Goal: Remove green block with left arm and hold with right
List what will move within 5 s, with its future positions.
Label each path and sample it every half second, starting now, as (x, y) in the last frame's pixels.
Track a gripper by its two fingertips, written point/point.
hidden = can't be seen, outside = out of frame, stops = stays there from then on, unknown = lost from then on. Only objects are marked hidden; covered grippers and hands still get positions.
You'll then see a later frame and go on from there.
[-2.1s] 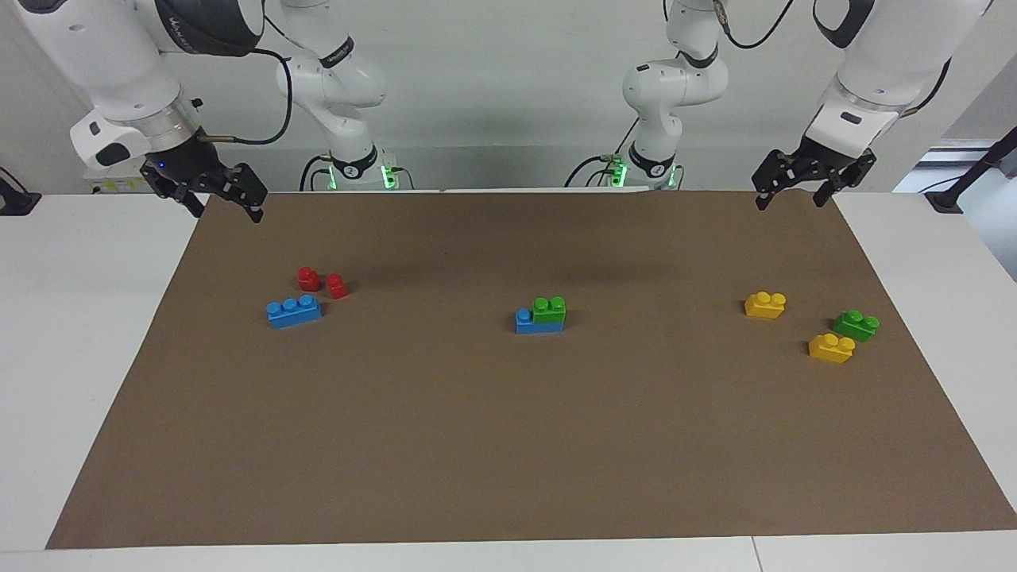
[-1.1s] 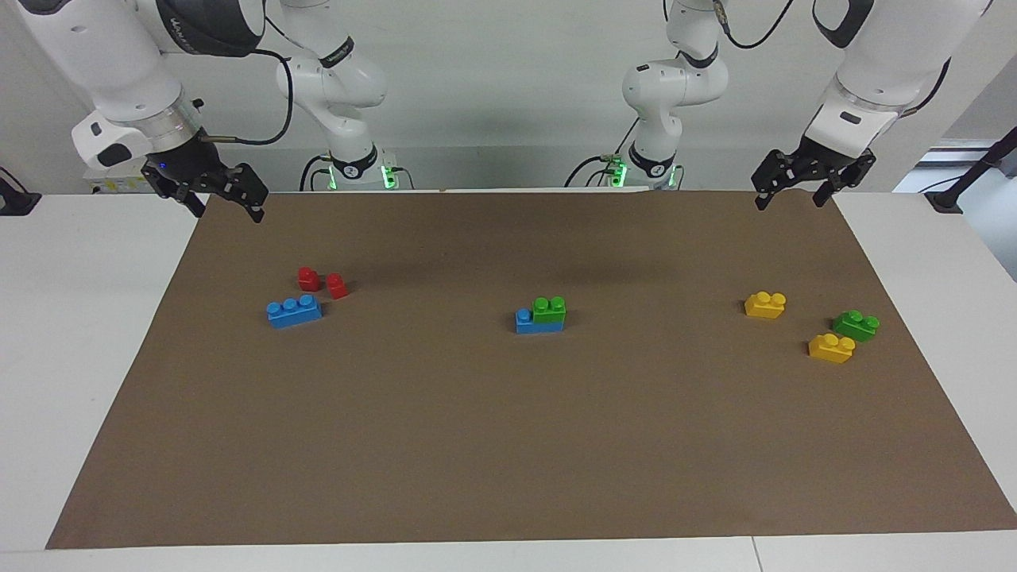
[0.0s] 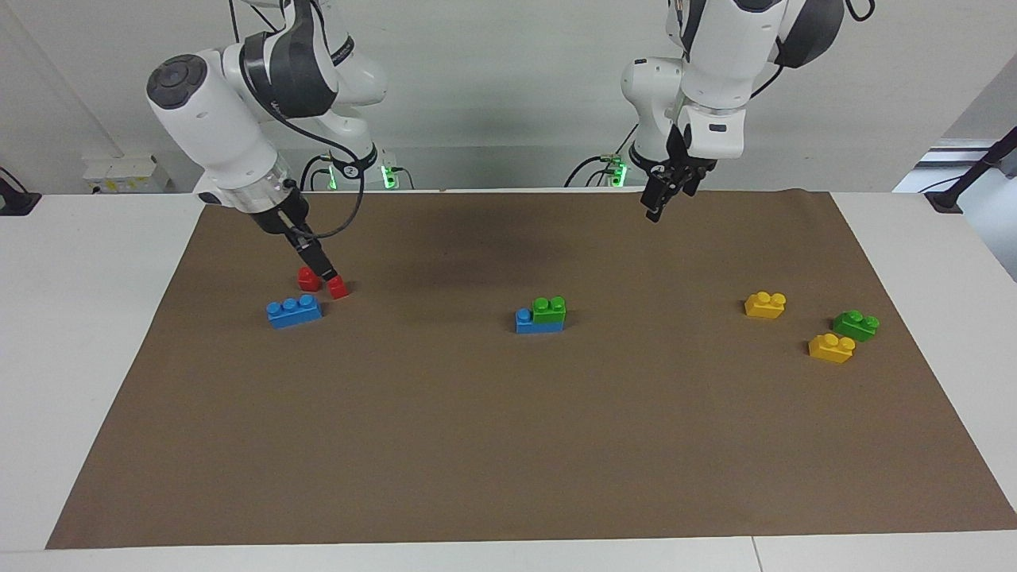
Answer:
robot's left gripper: (655, 219)/(687, 195) (599, 235)/(608, 203) (571, 285)/(566, 250) (569, 311)/(558, 276) (562, 327)/(552, 292) (563, 329)/(553, 294) (563, 329)/(553, 295) (563, 330)/(553, 295) (563, 330)/(553, 295) (559, 324)/(555, 306) (558, 321)/(554, 309)
robot's right gripper: (312, 245)/(332, 277) (369, 277)/(372, 314) (411, 292)/(413, 330) (450, 307)/(450, 345) (486, 308)/(487, 343) (509, 306)/(510, 340) (519, 308)/(521, 341) (522, 316)/(524, 336) stops

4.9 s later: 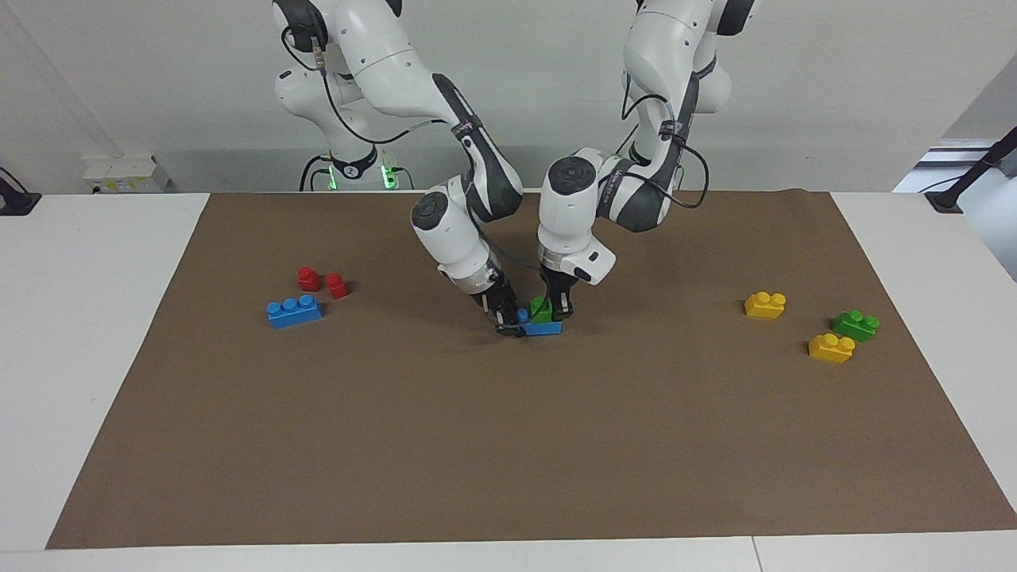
green block: (547, 308) (573, 303) (616, 300) (669, 306) (719, 318) (736, 336) (736, 350) (748, 353) (755, 355) stops
long blue block: (537, 323) (538, 321) (539, 321) (505, 327) (417, 330) (346, 337) (337, 343) stops
robot's left gripper: (557, 321)/(554, 309) (577, 315)/(572, 303) (632, 308)/(626, 295) (689, 318)/(688, 304) (735, 333)/(736, 320) (748, 351)/(749, 338) (748, 365)/(749, 353) (765, 367)/(766, 355) (768, 372)/(771, 353) (779, 370)/(795, 338) (768, 318)/(801, 292)
robot's right gripper: (521, 323)/(522, 335) (523, 324)/(524, 336) (522, 323)/(524, 335) (501, 334)/(503, 347) (402, 333)/(403, 348) (323, 339)/(322, 354) (324, 345)/(323, 359) (325, 344)/(324, 360) (316, 329)/(313, 365) (275, 295)/(281, 332) (224, 258)/(258, 281)

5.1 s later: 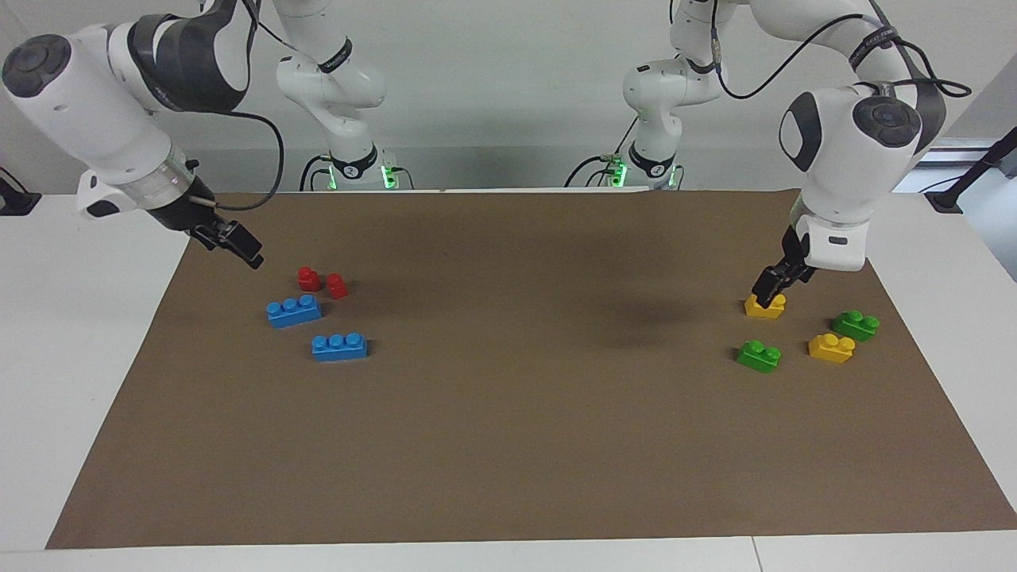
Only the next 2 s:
robot's left gripper: (766, 303)/(802, 279) (764, 240)/(811, 225) (754, 193)/(805, 187) (755, 181)/(807, 178) (754, 178)/(806, 175)
robot's right gripper: (216, 247)/(258, 263) (234, 208)/(289, 208) (233, 210)/(289, 207) (232, 210)/(289, 207) (219, 210)/(277, 209)

